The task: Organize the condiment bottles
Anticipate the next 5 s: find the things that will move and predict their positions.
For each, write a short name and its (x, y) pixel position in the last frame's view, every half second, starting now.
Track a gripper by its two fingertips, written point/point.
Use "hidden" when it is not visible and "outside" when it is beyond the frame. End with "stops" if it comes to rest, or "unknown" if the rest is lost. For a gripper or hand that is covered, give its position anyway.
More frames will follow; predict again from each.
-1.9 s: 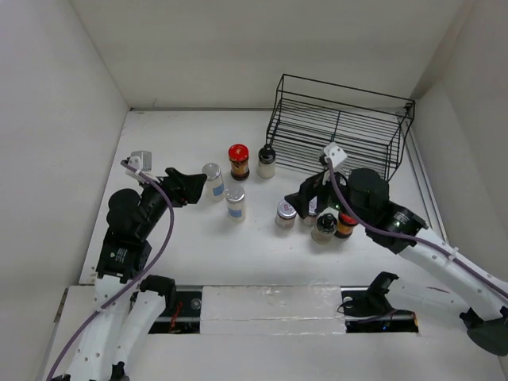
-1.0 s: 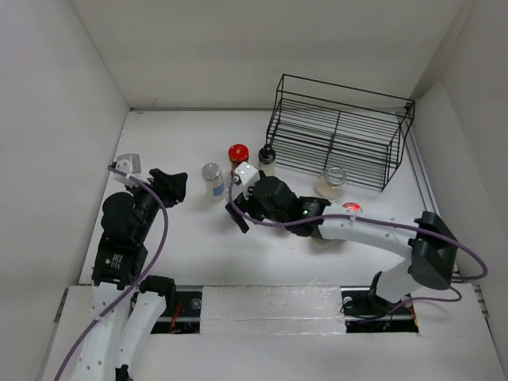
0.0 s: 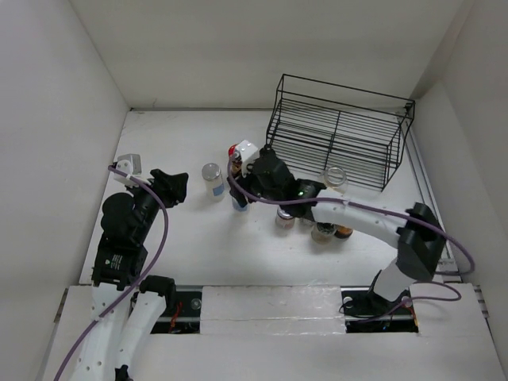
blue-label shaker with silver lid: (240, 193) (282, 84) (301, 57) (295, 81) (289, 91) stops
blue-label shaker with silver lid: (213, 182) (213, 182) (213, 182) (213, 182) (213, 182) (213, 182) (213, 182) (213, 182) (214, 182) (248, 122) (307, 65)
robot's left gripper: (170, 175)/(185, 173) (170, 175)/(185, 173) (170, 175)/(186, 173) (171, 175)/(186, 173) (171, 175)/(187, 173) (171, 175)/(187, 173) (159, 176)/(176, 172) (156, 176)/(176, 171) (159, 176)/(179, 172) stops
robot's right gripper: (231, 190)/(245, 178) (291, 31)/(313, 26) (302, 50)/(321, 48) (291, 64)/(308, 62) (279, 78)/(297, 75) (277, 71)/(304, 66) (223, 145)/(244, 128) (205, 179)/(224, 161) (205, 182)/(218, 170) (222, 145)/(237, 133) (312, 40)/(333, 37)

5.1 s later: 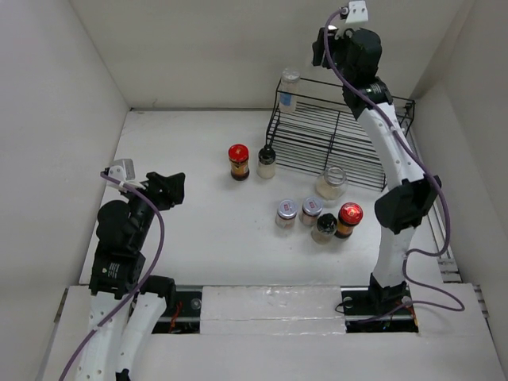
blue-label shaker with silver lid: (321, 53) (318, 78) (312, 92) (311, 94) hidden (311, 94) stops
red-lid sauce jar: (239, 162) (239, 162) (239, 162) (239, 162) (239, 162) (239, 162) (239, 163) (241, 169) (331, 74) (346, 75) (340, 101)
robot's right gripper: (313, 44)/(333, 41) (310, 74)/(328, 71) (305, 84)/(322, 81) (302, 83)/(326, 79) (253, 119)/(272, 108) (234, 157)/(254, 144) (228, 160)/(245, 148) (231, 165)/(247, 154) (325, 59)/(349, 55) (339, 60)/(360, 59) (333, 89)/(353, 89)

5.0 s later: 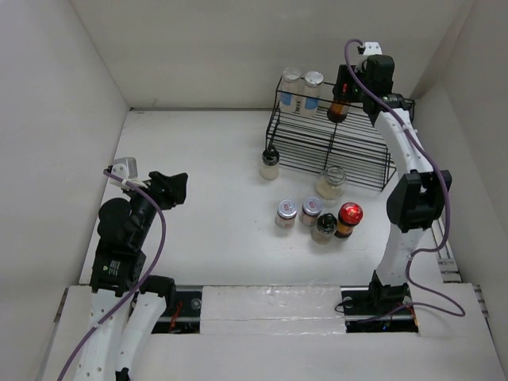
black-cap bottle of white powder: (270, 164) (270, 164) (270, 164) (270, 164) (270, 164) (272, 159) (284, 134) (360, 85) (371, 83) (364, 94) (359, 105)
robot's right gripper: (333, 89)/(353, 89) (324, 87)/(348, 87) (326, 95)/(327, 94) (266, 160)/(289, 153) (260, 156)/(279, 151) (261, 158)/(277, 153) (278, 122)/(296, 118) (356, 65)/(376, 67) (370, 63)/(389, 66) (361, 76)/(380, 78) (353, 94)/(370, 97)

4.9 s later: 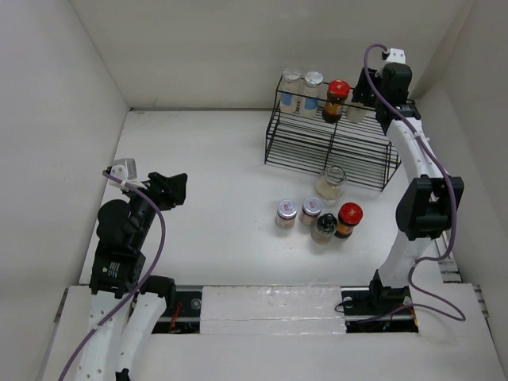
red-lid sauce jar: (348, 220) (348, 220) (348, 220) (348, 220) (348, 219) (351, 215) (368, 148) (389, 89) (397, 90) (398, 96) (385, 106)
robot's left gripper: (165, 176)/(185, 173) (165, 176)/(185, 173) (166, 176)/(186, 174) (175, 178)/(196, 175) stops
robot's right gripper: (355, 90)/(372, 93) (349, 92)/(373, 97) (356, 117)/(379, 123) (343, 180)/(368, 189) (335, 207)/(360, 216) (339, 211)/(360, 219) (367, 128)/(391, 137) (394, 49)/(416, 60) (401, 70)/(422, 80) (399, 78)/(419, 87) (382, 94)/(402, 101)

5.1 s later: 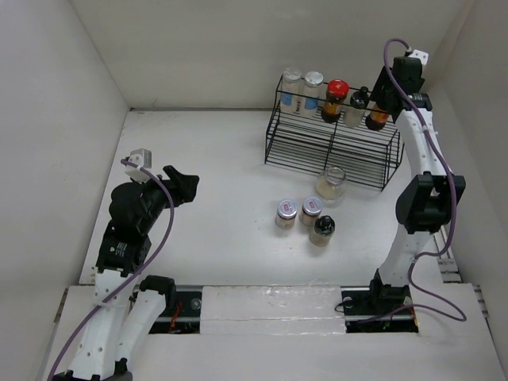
round clear glass jar: (332, 183) (332, 183) (332, 183) (332, 183) (331, 183) (329, 183) (323, 180) (299, 174) (285, 119) (289, 120) (291, 121)
robot's right gripper: (379, 94)/(400, 102) (395, 73)/(417, 83) (323, 172)/(348, 176) (313, 219)/(337, 221) (323, 179)/(351, 185) (319, 174)/(345, 179) (321, 169)/(340, 173) (290, 163)/(312, 162) (279, 104)/(302, 102) (282, 111)/(303, 108) (284, 106)/(311, 103)

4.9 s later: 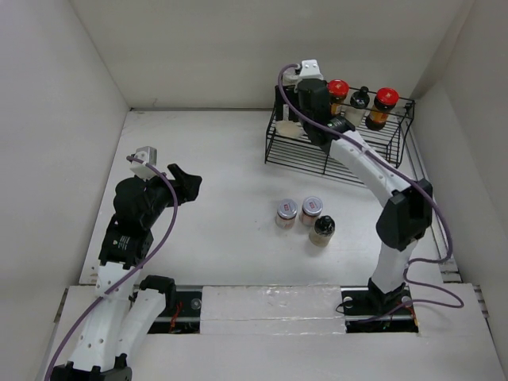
black-cap bottle of brown spice: (321, 231) (321, 231) (321, 231) (321, 218) (329, 156) (322, 120) (321, 125) stops
small white-lid spice jar: (311, 210) (311, 210) (311, 210) (311, 210) (311, 210) (311, 210) (311, 210) (311, 210) (311, 210) (309, 208) (332, 157)
robot's right gripper: (280, 105)/(308, 102) (312, 179)/(339, 178) (311, 225)/(338, 224) (313, 225)/(332, 224) (324, 149)/(346, 151) (315, 113)/(335, 113) (312, 115)/(337, 116) (308, 181)/(330, 179) (302, 218)/(328, 214) (300, 200)/(319, 198) (324, 148)/(345, 149)

